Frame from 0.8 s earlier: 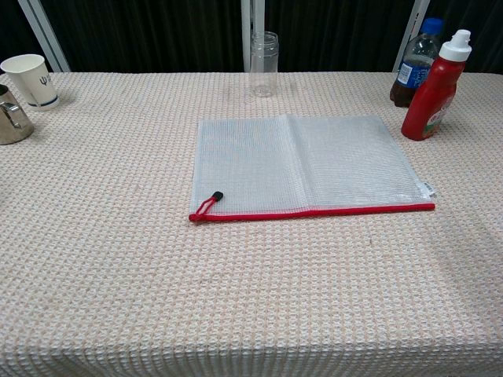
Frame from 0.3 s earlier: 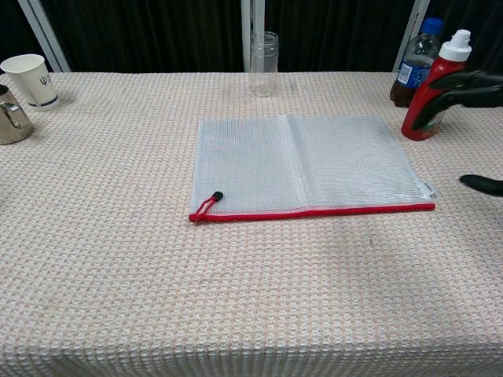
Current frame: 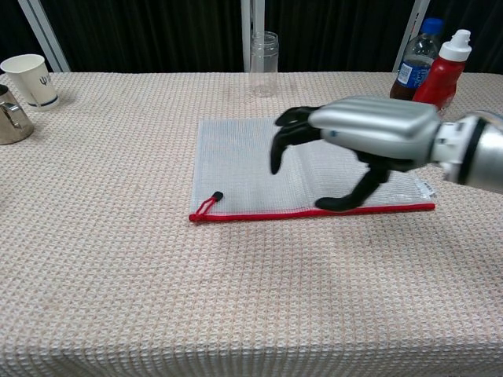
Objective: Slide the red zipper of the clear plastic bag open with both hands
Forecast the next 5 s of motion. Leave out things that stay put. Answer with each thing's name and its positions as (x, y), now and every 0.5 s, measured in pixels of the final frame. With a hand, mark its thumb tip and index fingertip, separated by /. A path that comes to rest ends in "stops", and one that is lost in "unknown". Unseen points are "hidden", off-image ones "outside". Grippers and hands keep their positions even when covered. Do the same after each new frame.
clear plastic bag with red zipper: (303, 167) (303, 167) (303, 167) (303, 167) (303, 167) (303, 167) (306, 163) (310, 157) stops
left robot hand: outside outside outside outside outside outside (83, 181)/(113, 126) (163, 186)/(192, 138) (184, 168)/(208, 124) (202, 160)/(222, 118) (217, 163)/(232, 131)
right robot hand: (316, 203)/(273, 173) (260, 206)/(233, 186) (215, 209)/(200, 198) (209, 210)/(198, 203) (212, 210)/(208, 206) (210, 195)/(207, 192) (208, 151)/(205, 148) (206, 106)/(203, 103) (204, 104)/(201, 101) (200, 104)/(197, 100) (194, 104)/(191, 101)

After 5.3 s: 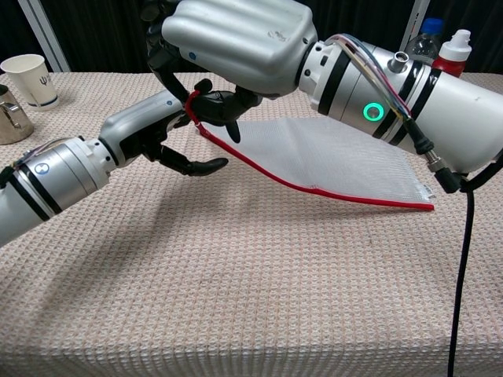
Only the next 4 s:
clear plastic bag with red zipper: (311, 157) (309, 158) (300, 160) (293, 159) (286, 158) (266, 153) (247, 143) (251, 147) (262, 164)
left robot hand: (227, 161)/(237, 141) (225, 158)/(226, 148) (212, 155)/(213, 144) (201, 143)/(203, 131) (194, 134)/(197, 121) (173, 119)/(176, 108) (145, 117)/(149, 106) (146, 137)/(146, 126) (75, 158)/(94, 98)
right robot hand: (192, 104)/(189, 101) (200, 111)/(196, 107) (222, 122)/(218, 118) (231, 137)/(228, 133) (251, 140)/(248, 137) (316, 165)/(313, 161) (402, 186)/(400, 182) (434, 191)/(432, 187) (472, 168)/(422, 73)

